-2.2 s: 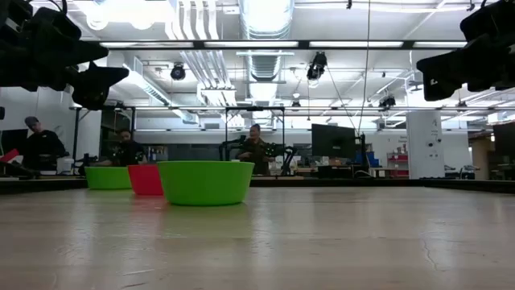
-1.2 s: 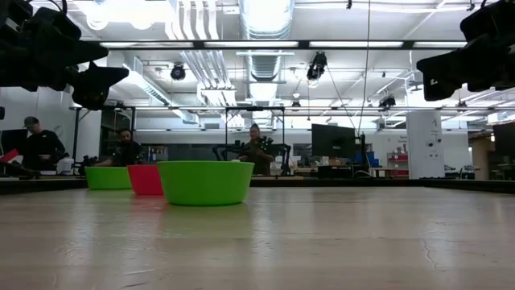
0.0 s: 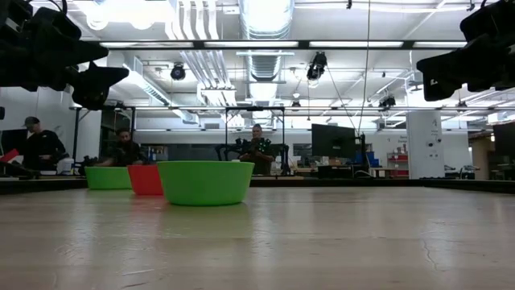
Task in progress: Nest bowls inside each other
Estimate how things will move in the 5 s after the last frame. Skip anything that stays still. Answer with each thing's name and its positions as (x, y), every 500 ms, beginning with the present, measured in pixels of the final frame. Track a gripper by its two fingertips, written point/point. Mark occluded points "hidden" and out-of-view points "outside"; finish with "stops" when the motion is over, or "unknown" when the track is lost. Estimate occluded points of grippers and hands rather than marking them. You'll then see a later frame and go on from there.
left gripper: (109, 52)/(130, 72) (109, 52)/(130, 72) (109, 52)/(130, 72) (108, 51)/(129, 72) (108, 50)/(129, 72) (112, 51)/(130, 74) (114, 40)/(128, 63) (109, 16)/(120, 39) (108, 16)/(110, 36) (103, 25)/(99, 43) (114, 11)/(114, 28)

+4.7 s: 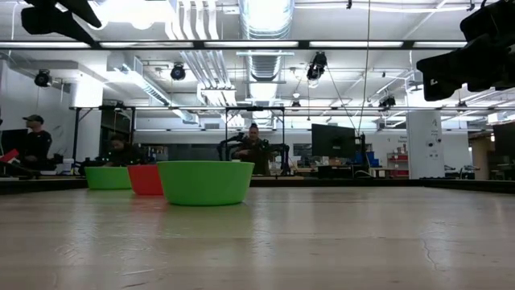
left gripper: (101, 27)/(97, 44) (122, 0)/(125, 17) (179, 0)/(174, 20) (165, 38)/(158, 53) (151, 76)/(142, 87) (138, 114)/(126, 120) (136, 139)/(124, 142) (134, 164)/(121, 164) (132, 173)/(120, 172) (131, 178)/(120, 177) (129, 180)/(121, 179)

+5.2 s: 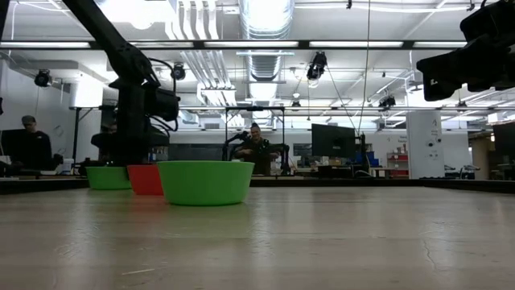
green bowl: (111, 178) (109, 178) (109, 178) (109, 178) (109, 177) (108, 169) (106, 150) (100, 131) (88, 117) (83, 108) (73, 97)
left gripper: (129, 180)/(121, 179) (127, 180)/(124, 179) (127, 180)/(125, 179) (127, 180)/(125, 179) (126, 179)/(124, 177) (122, 169)/(121, 167) (119, 146)/(118, 144) (113, 124)/(112, 122) (101, 107)/(100, 105) (88, 95)/(88, 93) (71, 80)/(72, 79)

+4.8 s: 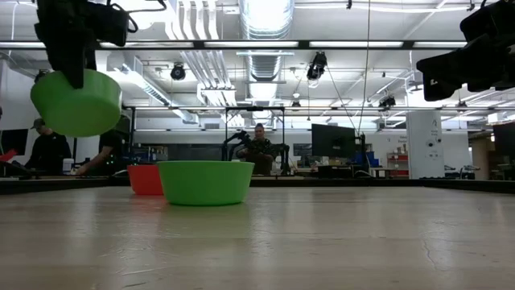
green bowl: (76, 102) (68, 88) (31, 71) (3, 58) (0, 22) hidden hidden hidden hidden hidden hidden
left gripper: (77, 88)/(78, 86) (62, 68)/(64, 67) (22, 45)/(23, 45) outside outside outside outside outside outside outside outside

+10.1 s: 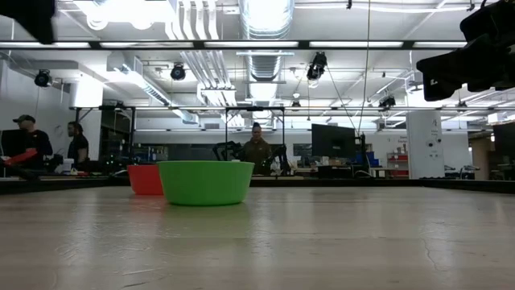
green bowl: (205, 183) (205, 183) (205, 183) (205, 183) (205, 183) (207, 183) (212, 183) (216, 183) (217, 183) (213, 182) (208, 172)
left gripper: (51, 16)/(49, 43) (175, 55)/(159, 72) (179, 83)/(162, 93) (185, 103)/(166, 113) (191, 124)/(170, 133) (194, 144)/(173, 152) (191, 163)/(173, 168) (188, 175)/(174, 178) (182, 175)/(174, 177) (175, 173)/(171, 175) (171, 164)/(167, 165)

